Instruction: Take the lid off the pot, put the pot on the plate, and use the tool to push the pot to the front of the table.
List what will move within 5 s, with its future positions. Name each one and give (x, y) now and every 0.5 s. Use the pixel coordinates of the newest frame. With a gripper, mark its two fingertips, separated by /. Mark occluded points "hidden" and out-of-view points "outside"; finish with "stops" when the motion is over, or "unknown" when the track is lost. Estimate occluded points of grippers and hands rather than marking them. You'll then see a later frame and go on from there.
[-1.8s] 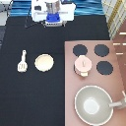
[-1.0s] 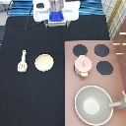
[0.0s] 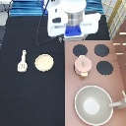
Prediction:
pink pot lid: (83, 64) (83, 64) (83, 64) (83, 64) (83, 64) (83, 64) (83, 64) (83, 64) (84, 63) (84, 55) (82, 49)
gripper: (64, 42)/(81, 40) (73, 50)/(91, 48) (77, 58)/(93, 57) (72, 61)/(88, 61) (73, 64)/(88, 63) (75, 64)/(90, 63) (77, 64)/(91, 62) (81, 63)/(87, 63) (84, 62)/(86, 62) (85, 53)/(86, 53) (81, 47)/(83, 47)

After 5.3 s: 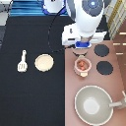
pink pot lid: (81, 47) (78, 47) (77, 46) (79, 49) (79, 49) (79, 49) (79, 49) hidden hidden hidden hidden
gripper: (80, 45)/(81, 45) (77, 45)/(78, 45) (76, 45)/(77, 45) (78, 47)/(79, 47) (76, 44)/(83, 43) (73, 42)/(88, 41) (72, 48)/(88, 47) (68, 60)/(84, 60) (67, 66)/(81, 66) (67, 66)/(81, 66) (71, 66)/(78, 66)

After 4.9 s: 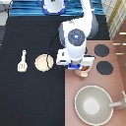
pink pot with food: (83, 66) (81, 66) (81, 66) (82, 65) (81, 60) (73, 58) (64, 57) (56, 56) (51, 50) (45, 45) (35, 48)
gripper: (69, 66)/(79, 66) (73, 66)/(75, 66) (73, 66)/(75, 66) (73, 64)/(75, 64) (71, 58)/(74, 58) (65, 56)/(67, 56) (54, 56)/(56, 56) (45, 54)/(47, 54) (41, 48)/(43, 48) (35, 43)/(37, 44) (25, 47)/(27, 47)

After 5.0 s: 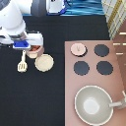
pink pot with food: (35, 48) (37, 54) (40, 58) (43, 60) (44, 60) (45, 61) (44, 60) stops
gripper: (25, 47)/(27, 47) (27, 53)/(29, 53) (31, 57)/(34, 57) (34, 59)/(36, 59) (36, 60)/(38, 60) (37, 60)/(39, 60) (31, 58)/(37, 58) (18, 49)/(32, 50) (7, 46)/(22, 46) (4, 49)/(18, 50) (12, 56)/(25, 56)

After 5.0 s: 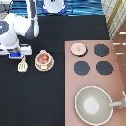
pink pot with food: (44, 60) (44, 60) (44, 60) (44, 60) (44, 60) (44, 60) (44, 60) (44, 60) (44, 61) (43, 67) (43, 75)
round cream plate: (45, 62) (45, 62) (45, 62) (45, 62) (45, 62) (45, 62) (45, 62) (45, 62) (45, 64) (44, 70) (44, 77)
cream slotted spatula: (23, 62) (23, 62) (22, 62) (20, 60) (22, 53) (29, 44) (37, 38) (44, 37) (43, 40) (42, 50) (41, 57)
gripper: (12, 56)/(25, 56) (15, 55)/(27, 55) (19, 55)/(25, 55) (20, 54)/(23, 54) (20, 44)/(23, 43) (27, 34)/(30, 34) (38, 32)/(40, 32) (43, 30)/(46, 30) (42, 34)/(45, 34) (41, 44)/(44, 44) (40, 51)/(42, 51)

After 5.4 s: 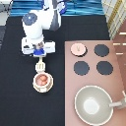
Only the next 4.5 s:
pink pot with food: (42, 81) (42, 81) (42, 82) (42, 84) (42, 86) (41, 94) (40, 101) (40, 108) (39, 114) (39, 115)
round cream plate: (43, 83) (43, 83) (43, 84) (43, 86) (43, 88) (43, 95) (42, 102) (41, 108) (41, 113) (41, 114)
cream slotted spatula: (41, 62) (39, 57) (40, 59) (40, 63) (41, 68) (40, 74) (39, 81) (38, 87) (37, 92) (36, 87)
gripper: (40, 56)/(42, 56) (39, 50)/(41, 50) (39, 47)/(42, 47) (40, 54)/(43, 54) (40, 60)/(43, 59) (39, 65)/(42, 65) (38, 72)/(41, 72) (37, 78)/(40, 77) (35, 83)/(38, 82) (34, 76)/(37, 75)

